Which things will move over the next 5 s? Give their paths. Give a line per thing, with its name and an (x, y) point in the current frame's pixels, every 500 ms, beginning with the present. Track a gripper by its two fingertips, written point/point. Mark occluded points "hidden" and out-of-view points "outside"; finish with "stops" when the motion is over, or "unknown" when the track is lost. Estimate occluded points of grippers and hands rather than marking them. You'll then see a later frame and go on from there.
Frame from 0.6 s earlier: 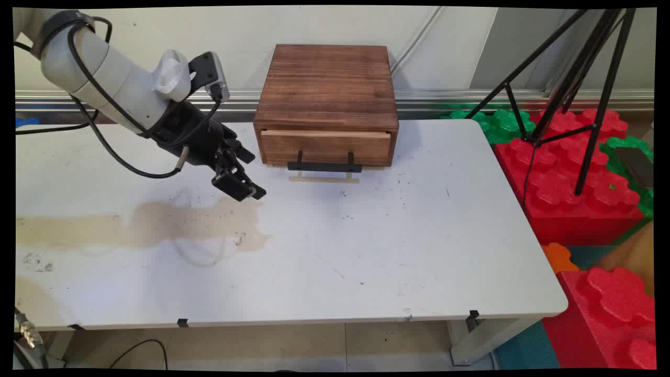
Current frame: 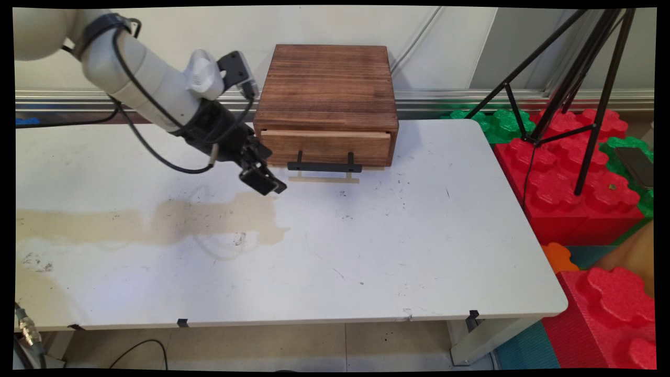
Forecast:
wooden drawer with black handle: (327, 111) (327, 111) (327, 111) (327, 111) (327, 111) (327, 115) (326, 123) (326, 133) (325, 144) (323, 156) (322, 168)
small blue box: hidden hidden hidden hidden hidden hidden hidden (354, 144) (354, 155) (355, 166) (355, 178)
black robot gripper: (284, 188)/(269, 154) (298, 187)/(283, 155) (313, 185)/(297, 156) (326, 187)/(311, 157) (335, 193)/(318, 162) (340, 201)/(323, 169) (343, 211)/(325, 179) (344, 225)/(326, 192) (340, 242)/(323, 207) (336, 263)/(321, 223) (332, 281)/(319, 239)

